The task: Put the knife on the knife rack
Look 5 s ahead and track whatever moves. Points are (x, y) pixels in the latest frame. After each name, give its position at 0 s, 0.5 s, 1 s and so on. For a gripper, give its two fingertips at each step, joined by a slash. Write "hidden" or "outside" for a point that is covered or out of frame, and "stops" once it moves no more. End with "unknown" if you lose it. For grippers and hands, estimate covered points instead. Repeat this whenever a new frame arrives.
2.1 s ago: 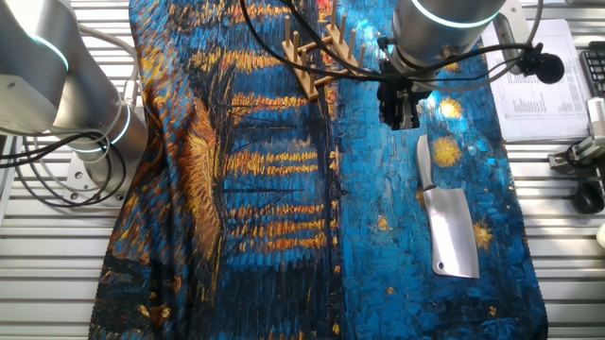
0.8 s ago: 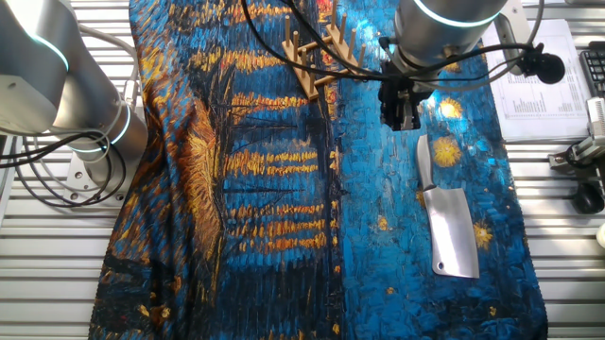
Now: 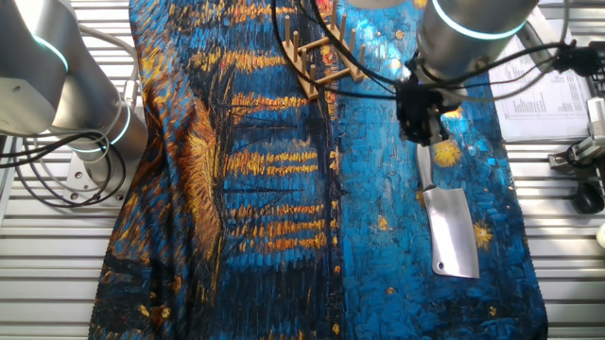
gripper: (405, 136)/(405, 136) (416, 145)/(416, 145) (418, 146)/(418, 146) (419, 145)/(419, 145) (419, 145)/(419, 145) (420, 144)/(420, 144) (419, 141)/(419, 141) (419, 142)/(419, 142) (423, 145)/(423, 145) stops

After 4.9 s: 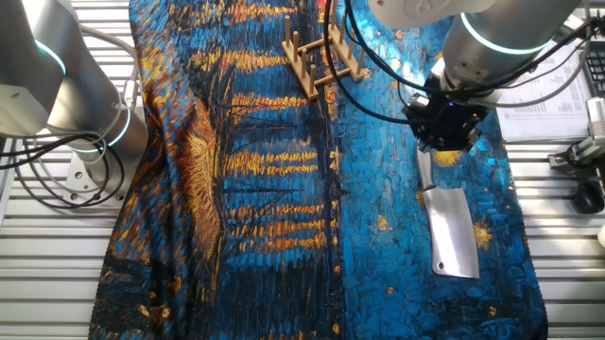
gripper: (425, 149)/(425, 149) (424, 150)/(424, 150) (424, 155)/(424, 155) (432, 165)/(432, 165) (432, 168)/(432, 168) (428, 169)/(433, 169) (427, 165)/(437, 165) (426, 164)/(436, 163) (427, 163)/(436, 163) (430, 164)/(432, 164) (433, 165)/(433, 165)

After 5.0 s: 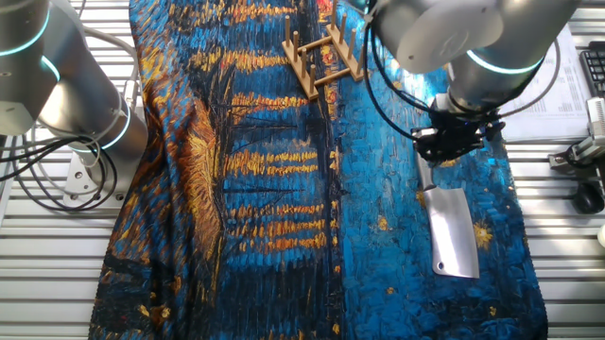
gripper: (433, 165)/(433, 165) (437, 173)/(447, 172) (433, 177)/(442, 175) (422, 180)/(441, 177) (422, 181)/(441, 178) (421, 183)/(440, 180) (420, 184)/(439, 181) stops

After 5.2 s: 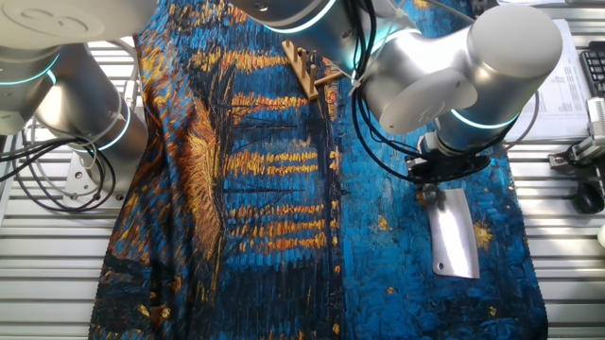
steel cleaver knife: (448, 222) (448, 222) (448, 222) (448, 222) (451, 222) (454, 218) (456, 212) (456, 202) (454, 186) (450, 173) (448, 173)
gripper: (420, 184)/(434, 183) (420, 184)/(434, 182) (420, 184)/(434, 182) (420, 184)/(434, 182) (423, 184)/(434, 182) (429, 180)/(439, 180) (430, 176)/(441, 175) (433, 160)/(444, 160) (433, 142)/(445, 143) (430, 129)/(441, 130) (428, 129)/(440, 130)

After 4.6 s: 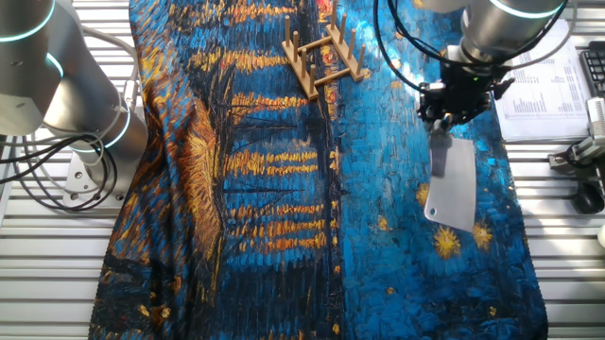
steel cleaver knife: (449, 172) (447, 173) (447, 173) (437, 158) (427, 143) (419, 130) (412, 120) (409, 113) (406, 105) (396, 89) (381, 70)
gripper: (430, 129)/(441, 130) (428, 130)/(440, 131) (428, 129)/(440, 130) (429, 121)/(441, 124) (422, 99)/(434, 103) (408, 81)/(419, 86) (407, 78)/(418, 82) (408, 79)/(419, 82) (407, 65)/(417, 70) (395, 45)/(405, 51) (380, 26)/(390, 32)

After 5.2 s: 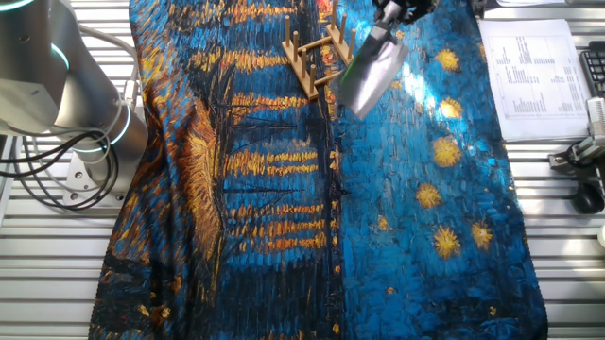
steel cleaver knife: (375, 62) (372, 60) (369, 58) (365, 53) (359, 48) (351, 39) (344, 30) (340, 24) (338, 18) stops
gripper: (378, 21)/(388, 27) (377, 16)/(386, 22) (376, 17)/(386, 23) (378, 13)/(387, 20) (375, 1)/(384, 8) outside/(375, 5) outside outside outside stops

